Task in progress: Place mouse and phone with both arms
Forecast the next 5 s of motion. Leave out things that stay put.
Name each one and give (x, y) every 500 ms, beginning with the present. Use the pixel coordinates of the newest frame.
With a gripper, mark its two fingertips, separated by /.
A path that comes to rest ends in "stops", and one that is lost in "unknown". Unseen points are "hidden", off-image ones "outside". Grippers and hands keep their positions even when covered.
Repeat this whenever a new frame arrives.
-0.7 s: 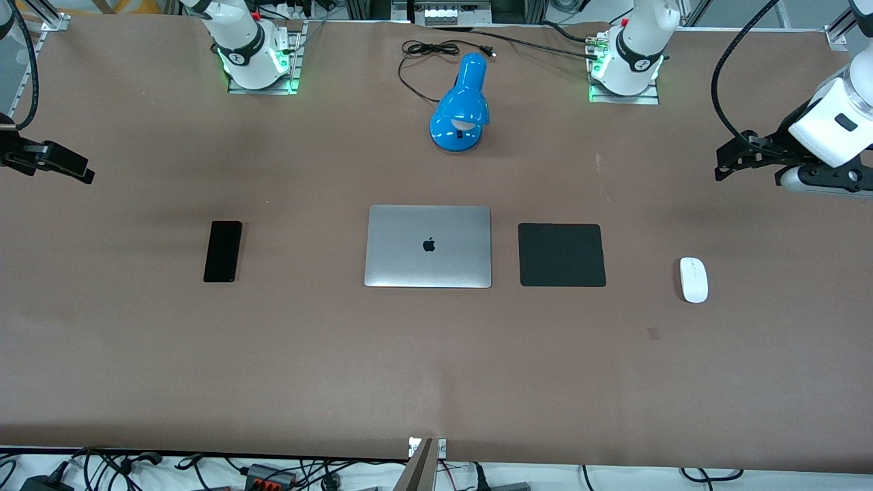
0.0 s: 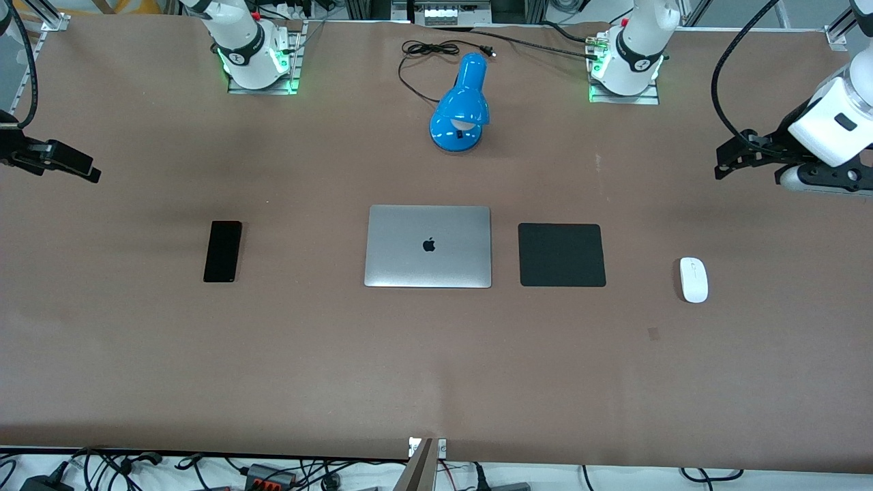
black phone: (222, 251) (222, 251) (222, 251) (222, 251) (222, 251) (222, 251) (222, 251) (228, 252) (267, 260) (315, 256) (323, 255)
white computer mouse: (693, 280) (693, 280) (693, 280) (693, 280) (693, 280) (693, 280) (693, 280) (695, 279) (710, 277) (654, 268) (580, 257)
robot's left gripper: (718, 175)/(773, 179) (715, 164)/(767, 167) (708, 212)/(753, 211) (704, 267)/(746, 267) (686, 280)/(724, 283) (677, 278)/(714, 282) (673, 279)/(707, 282) (679, 283)/(703, 285) (696, 279)/(721, 282) (637, 268)/(663, 270) (557, 257)/(580, 258)
robot's right gripper: (46, 171)/(96, 178) (89, 204)/(134, 209) (170, 256)/(208, 258) (203, 249)/(239, 250) (202, 246)/(237, 247) (202, 244)/(237, 246) (204, 246)/(239, 248) (209, 249)/(237, 251) (249, 256)/(278, 258) (307, 251)/(335, 252) (308, 251)/(336, 251)

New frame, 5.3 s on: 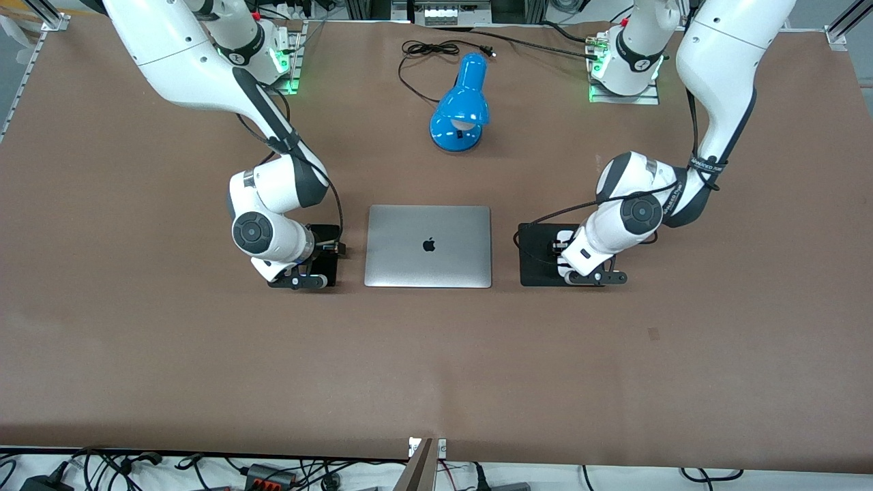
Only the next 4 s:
robot's left gripper: (554, 256)/(577, 256) (553, 255)/(575, 255) (552, 256)/(586, 256) (577, 259)/(617, 259) (648, 239)/(700, 243) (711, 186)/(767, 191) (743, 160)/(799, 161) (722, 171)/(775, 174) (725, 171)/(778, 173)
robot's right gripper: (308, 251)/(337, 251) (297, 261)/(333, 264) (186, 254)/(226, 263) (110, 218)/(152, 230) (71, 218)/(115, 231) (65, 183)/(109, 197) (47, 160)/(98, 176) (47, 167)/(99, 181) (45, 171)/(93, 181)

